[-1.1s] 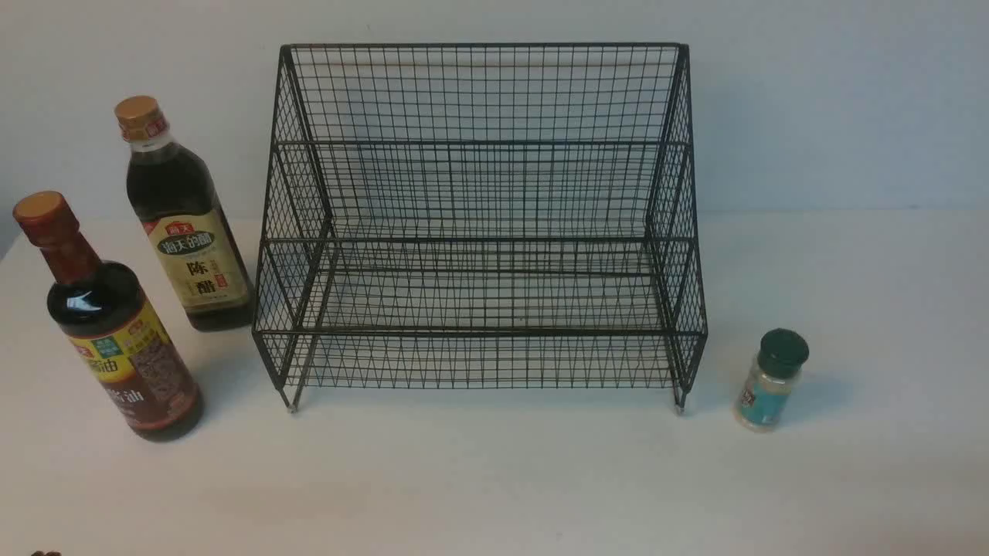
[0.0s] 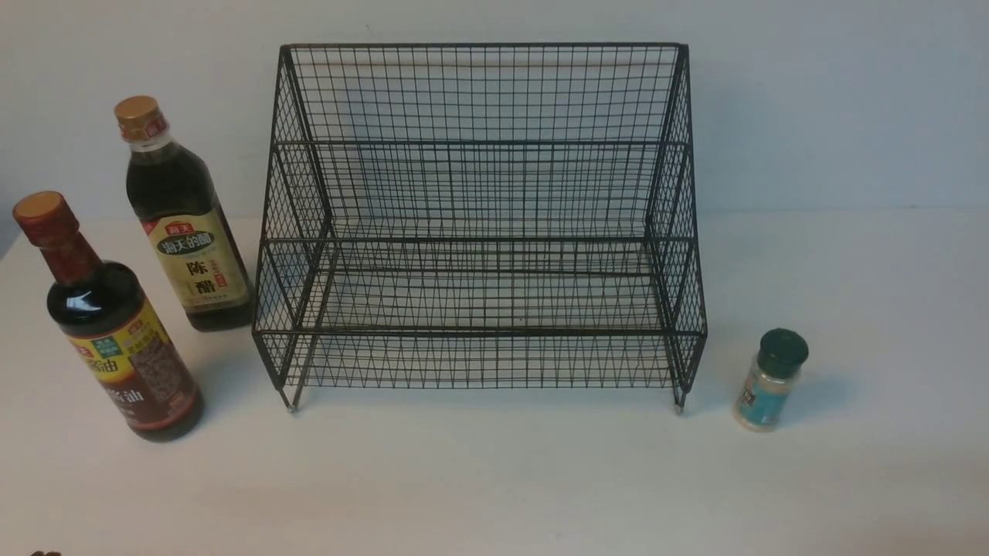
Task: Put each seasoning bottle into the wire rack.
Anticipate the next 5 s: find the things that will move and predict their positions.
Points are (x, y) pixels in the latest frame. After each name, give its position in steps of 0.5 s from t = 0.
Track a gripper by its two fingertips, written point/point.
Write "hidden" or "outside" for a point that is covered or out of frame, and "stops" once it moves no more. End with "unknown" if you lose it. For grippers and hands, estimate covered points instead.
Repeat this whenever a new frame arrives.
small spice jar with green cap: (771, 380) (771, 380) (771, 380) (771, 380) (771, 380) (771, 380) (742, 328) (701, 257) (609, 262) (577, 293) (578, 310)
robot's right gripper: outside outside outside (961, 180)/(961, 180) (791, 270)/(827, 266) (743, 337)/(806, 323) (768, 302)/(804, 293) (724, 198)/(761, 180) (570, 223)/(600, 203) (544, 265)/(572, 243) (545, 274)/(578, 251)

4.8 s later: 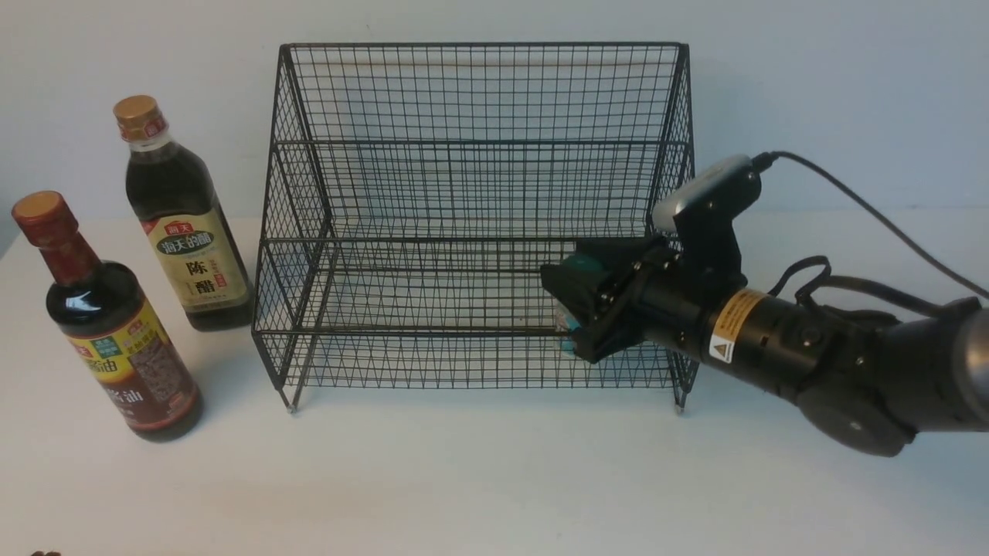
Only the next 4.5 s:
robot's right gripper: (546, 273)/(575, 252) (557, 258)/(594, 235) (815, 173)/(819, 171) outside outside outside outside stops

